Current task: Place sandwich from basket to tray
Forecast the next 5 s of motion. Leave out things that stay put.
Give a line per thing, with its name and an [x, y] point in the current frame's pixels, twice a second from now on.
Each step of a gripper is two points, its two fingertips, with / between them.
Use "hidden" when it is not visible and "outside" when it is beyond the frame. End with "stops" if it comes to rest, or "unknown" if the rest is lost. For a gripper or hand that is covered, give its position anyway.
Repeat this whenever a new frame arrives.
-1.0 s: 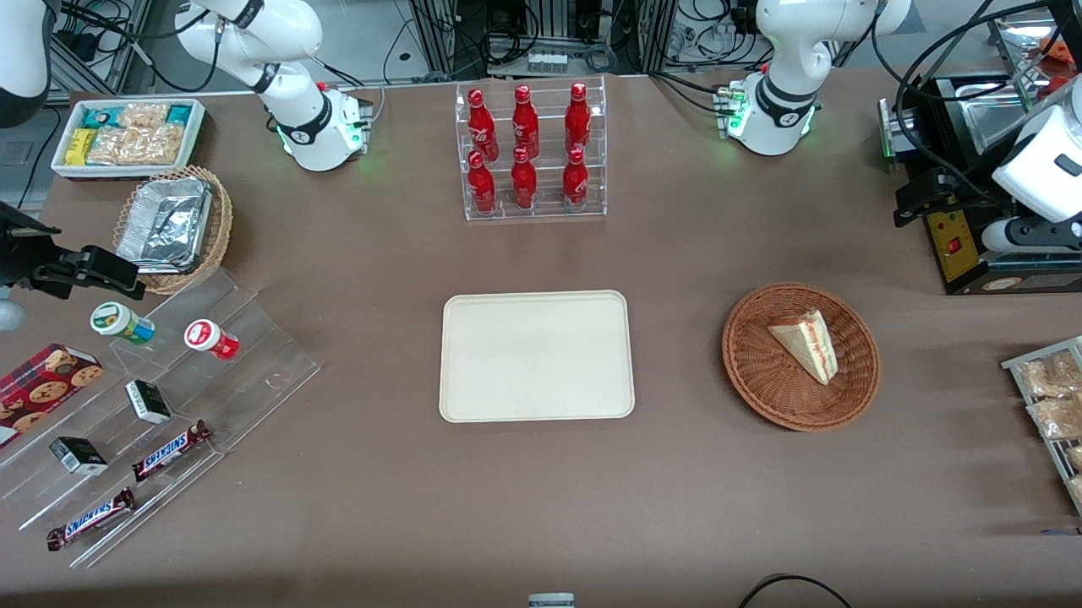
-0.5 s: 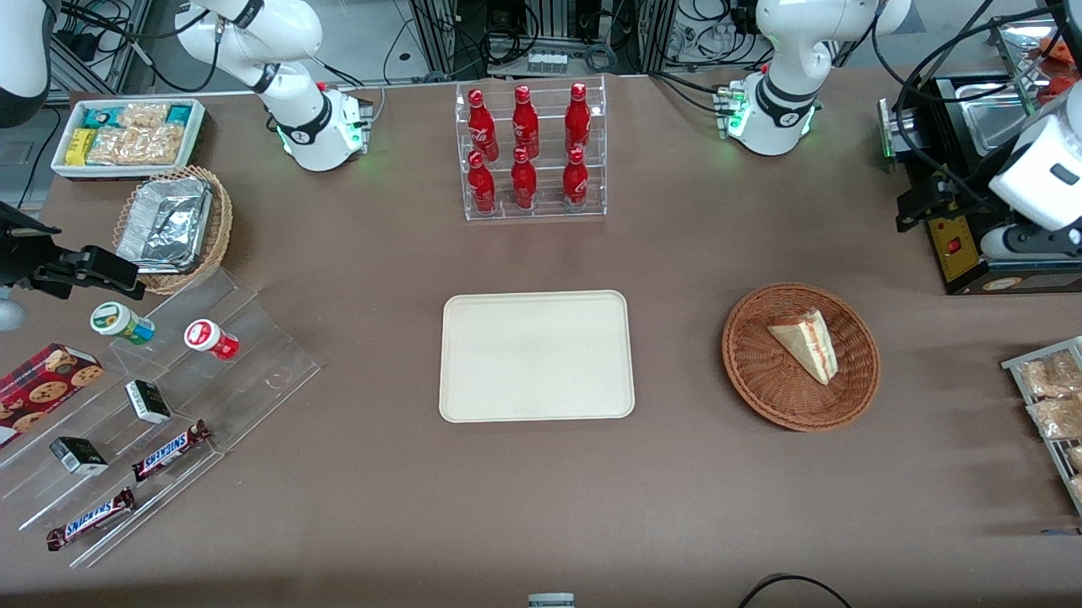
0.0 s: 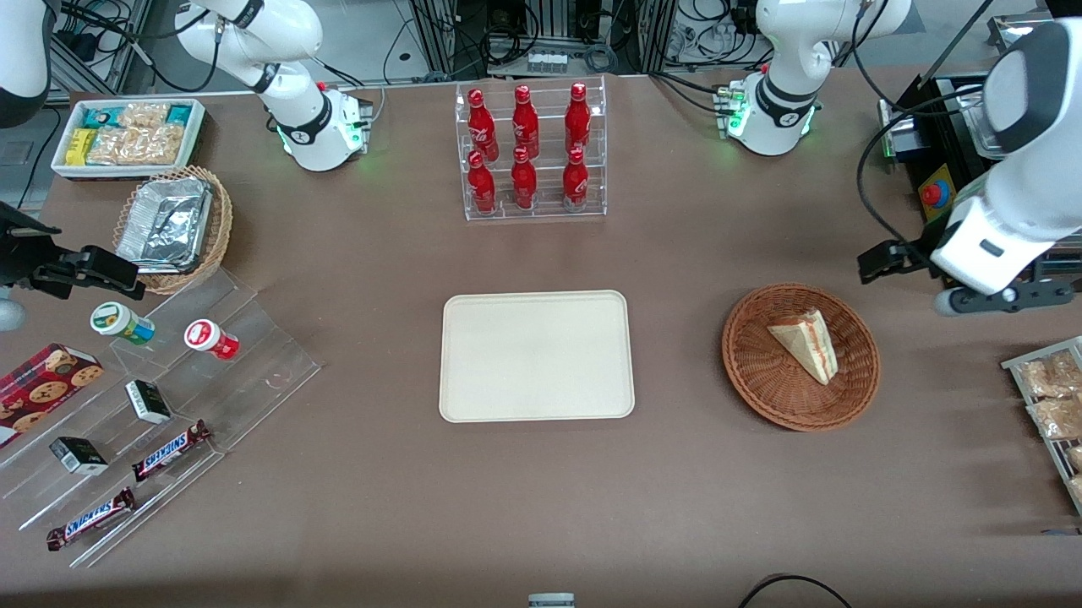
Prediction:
triangular sandwich: [808, 345] [808, 345] [808, 345] [808, 345] [808, 345] [808, 345] [813, 344] [838, 343] [797, 343] [703, 339] [642, 342]
gripper: [865, 279]/[928, 272] [832, 303]/[887, 292] [814, 309]/[862, 293] [801, 324]/[843, 303] [794, 338]/[831, 315] [795, 345]/[826, 322] [802, 337]/[809, 330] [829, 331]/[836, 325] [796, 324]/[803, 320] [698, 315]/[706, 313] [623, 316]/[631, 316]

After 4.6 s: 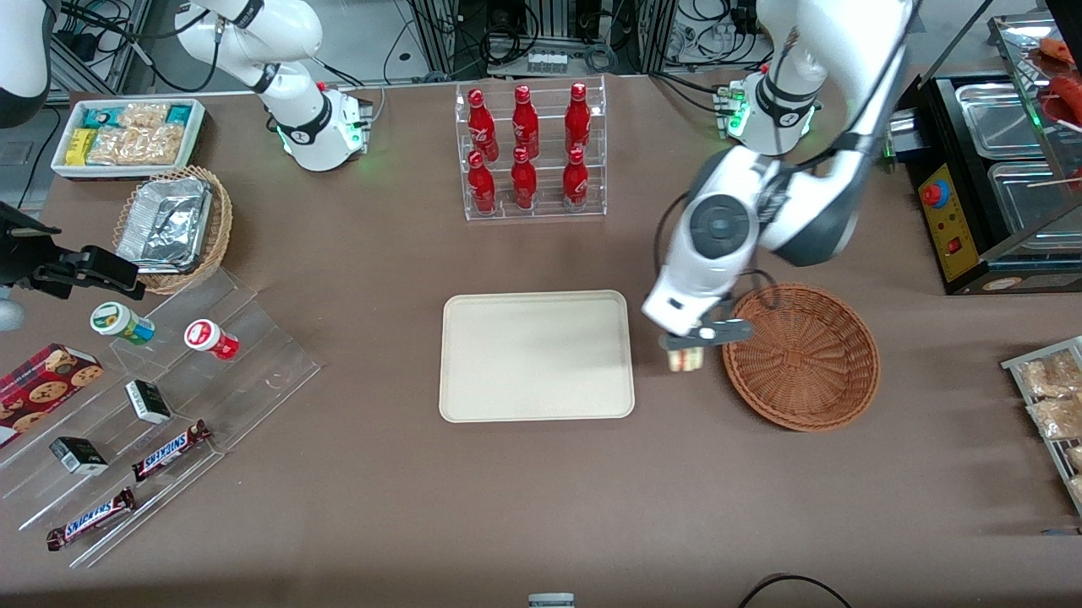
triangular sandwich: [685, 338] [632, 343] [590, 347] stops
gripper: [679, 313]/[688, 312] [614, 317]/[622, 317] [588, 327]/[595, 327] [583, 336]/[590, 336] [576, 337]/[599, 337] [569, 345]/[614, 343] [582, 362]/[631, 358] [630, 378]/[686, 367] [710, 372]/[768, 354] [811, 319]/[874, 304] [883, 230]/[953, 219]

